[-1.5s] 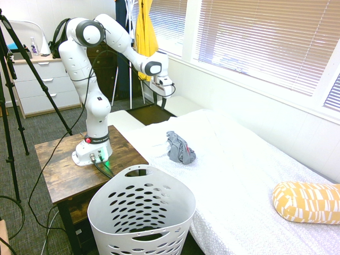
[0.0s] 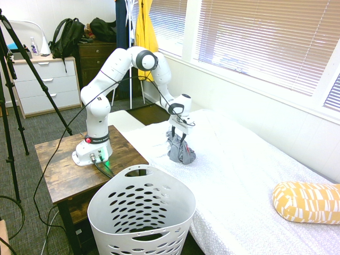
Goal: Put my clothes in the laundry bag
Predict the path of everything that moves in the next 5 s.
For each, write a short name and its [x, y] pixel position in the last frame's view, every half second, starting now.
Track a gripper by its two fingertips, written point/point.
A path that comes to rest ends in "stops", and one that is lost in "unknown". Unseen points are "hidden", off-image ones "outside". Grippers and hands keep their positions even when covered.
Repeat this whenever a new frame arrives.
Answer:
gray garment with red trim: [181, 149] [181, 149] [181, 149] [181, 149] [181, 149] [181, 149] [179, 148] [179, 133] [169, 121] [142, 139] [130, 172]
robot gripper: [173, 137]/[181, 142] [177, 142]/[185, 147] [178, 145]/[186, 151] [178, 147]/[185, 153] [179, 148]/[184, 152] [179, 147]/[183, 150] [178, 141]/[181, 142] [180, 118]/[183, 120] [170, 101]/[173, 103] [146, 116]/[150, 119] [133, 150]/[137, 154]

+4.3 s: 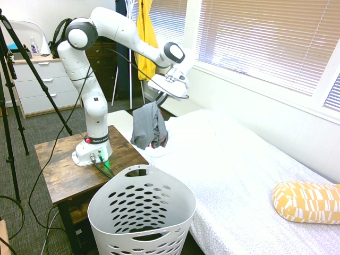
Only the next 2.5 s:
gray garment with red trim: [149, 126] [130, 162] [130, 192] [136, 205] [137, 220] [144, 239]
robot gripper: [154, 105]/[157, 107] [133, 140]/[137, 143] [134, 171]/[137, 175] [140, 182]/[142, 186] [139, 184]/[143, 188] [170, 153]/[177, 156]

